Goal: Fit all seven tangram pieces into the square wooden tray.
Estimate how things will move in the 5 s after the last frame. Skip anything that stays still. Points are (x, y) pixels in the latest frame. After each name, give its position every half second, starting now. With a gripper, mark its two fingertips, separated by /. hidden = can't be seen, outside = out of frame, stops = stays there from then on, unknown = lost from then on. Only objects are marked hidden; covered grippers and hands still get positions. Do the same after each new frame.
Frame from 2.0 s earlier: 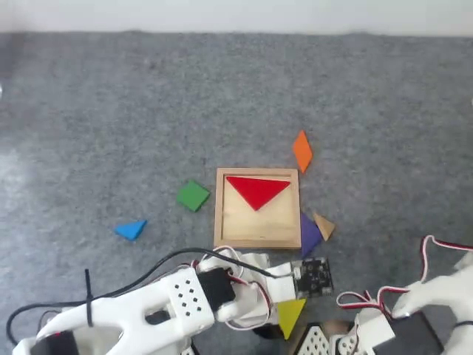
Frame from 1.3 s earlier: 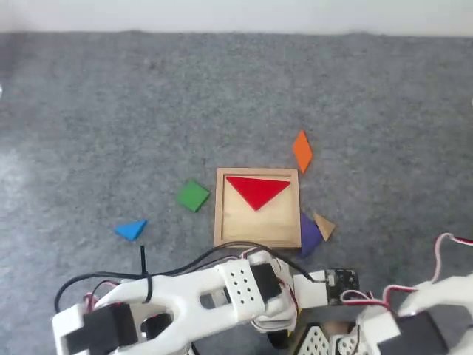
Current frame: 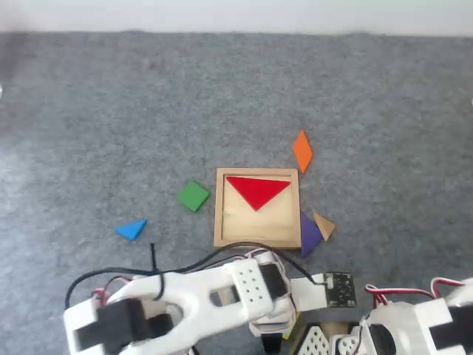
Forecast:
large yellow triangle: (280, 315) (280, 315) (279, 314) (277, 310) (277, 306) (276, 301) (268, 297) (261, 293) (251, 286) (239, 276) (235, 271)
left gripper: (272, 353)/(272, 303) (282, 345)/(281, 298) (283, 337)/(279, 294) (283, 333)/(278, 291) (284, 334)/(279, 290) (284, 327)/(277, 283) (277, 323)/(271, 278) (268, 319)/(263, 274) (255, 307)/(249, 264) (229, 279)/(216, 247) (185, 246)/(161, 233)

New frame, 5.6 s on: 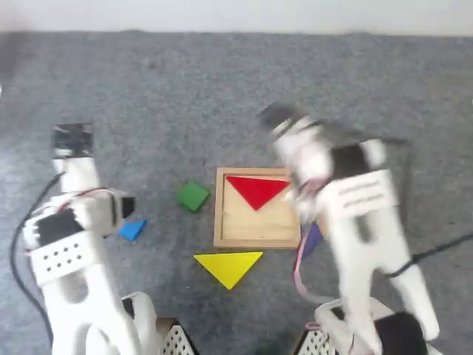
right gripper: (305, 189)/(316, 181) (274, 225)/(280, 215) (243, 261)/(244, 250) (232, 277)/(230, 265) (234, 280)/(231, 268) (231, 278)/(228, 266) (229, 277)/(226, 265) (224, 267)/(222, 255) (219, 265)/(219, 254) (238, 275)/(240, 264) (288, 265)/(296, 256)

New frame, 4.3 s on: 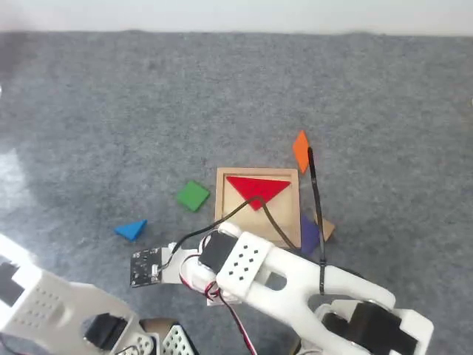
left gripper: outside outside (1, 198)/(0, 218) (41, 198)/(14, 214) (69, 205)/(36, 219) (75, 208)/(41, 221) stops
right gripper: (220, 282)/(220, 270) (265, 265)/(271, 254) (324, 265)/(334, 259) (339, 265)/(349, 261) stops

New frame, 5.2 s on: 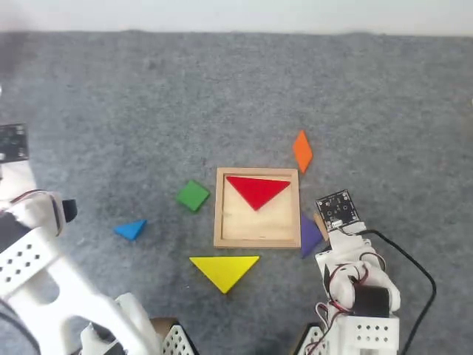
left gripper: (75, 210)/(41, 223) (92, 209)/(57, 222) (109, 208)/(73, 221) (117, 204)/(81, 218) (118, 204)/(83, 217) (106, 201)/(72, 216) (79, 195)/(48, 213) outside outside outside outside
right gripper: (341, 265)/(353, 261) (341, 265)/(352, 260) (341, 266)/(352, 260) (319, 258)/(326, 249) (262, 257)/(264, 245) (225, 279)/(223, 267) (221, 290)/(219, 278) (222, 293)/(221, 281) (221, 289)/(220, 278) (220, 286)/(219, 274) (217, 286)/(217, 274)

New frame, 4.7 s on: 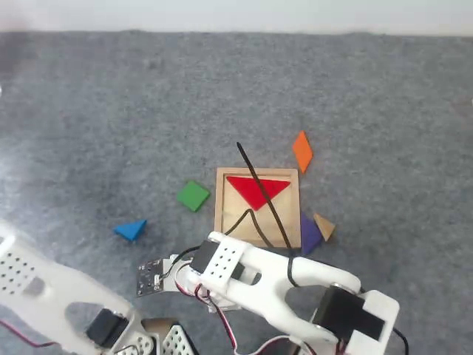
right gripper: (220, 285)/(220, 274) (215, 286)/(215, 274) (211, 287)/(211, 275) (206, 287)/(207, 275) (203, 286)/(204, 274) (199, 284)/(201, 272) (191, 283)/(195, 272) (183, 288)/(190, 279) (181, 292)/(188, 283) (183, 285)/(191, 276) (241, 234)/(250, 226)

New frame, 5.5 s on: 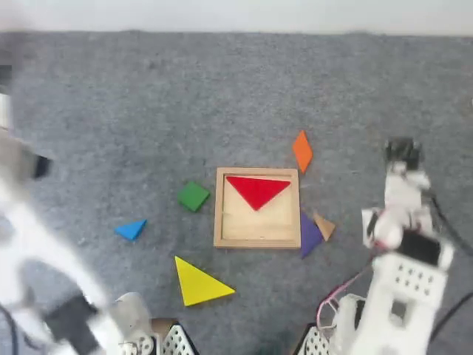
large yellow triangle: (199, 285) (199, 285) (199, 285) (199, 285) (199, 285) (197, 283) (197, 274) (197, 274) (194, 255) (190, 240) (188, 237)
left gripper: (49, 166)/(15, 181) (136, 255)/(110, 234) (171, 287)/(161, 253) (182, 301)/(184, 263) (192, 304)/(194, 267) (190, 305)/(191, 266) (177, 265)/(167, 233) (189, 288)/(184, 251) (189, 279)/(185, 242) (166, 237)/(150, 207) (145, 207)/(118, 185)
right gripper: (383, 234)/(395, 234) (383, 272)/(395, 272) (382, 281)/(394, 280) stops

